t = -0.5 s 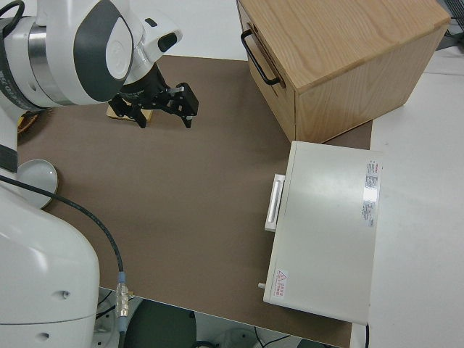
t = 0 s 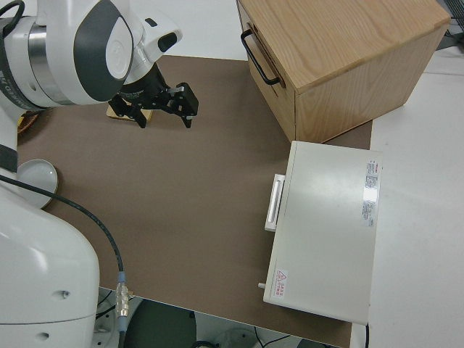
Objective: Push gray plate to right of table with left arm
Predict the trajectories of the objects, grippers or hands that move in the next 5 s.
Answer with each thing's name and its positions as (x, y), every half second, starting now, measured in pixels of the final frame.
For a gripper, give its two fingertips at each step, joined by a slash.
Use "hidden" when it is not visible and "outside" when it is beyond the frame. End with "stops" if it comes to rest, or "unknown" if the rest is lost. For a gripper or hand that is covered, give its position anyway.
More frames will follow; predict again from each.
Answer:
gray plate: (31, 186) (31, 186) (31, 186) (31, 186) (31, 186) (31, 186) (31, 186) (31, 186) (35, 186) (66, 185) (99, 184)
left gripper: outside outside outside outside outside (10, 182)/(6, 189) (11, 183)/(8, 188) (12, 184)/(10, 187) (16, 183)/(14, 186) (48, 183)/(45, 186) (79, 184)/(77, 187)

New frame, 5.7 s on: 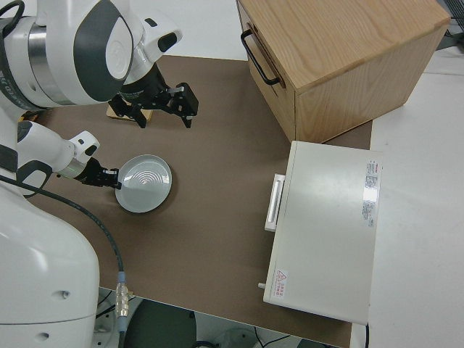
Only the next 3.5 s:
gray plate: (144, 183) (152, 185) stops
left gripper: (122, 185)/(120, 189) (130, 186)/(128, 191) (129, 180)/(116, 185) (127, 174)/(104, 179) (87, 160)/(61, 163) outside outside outside

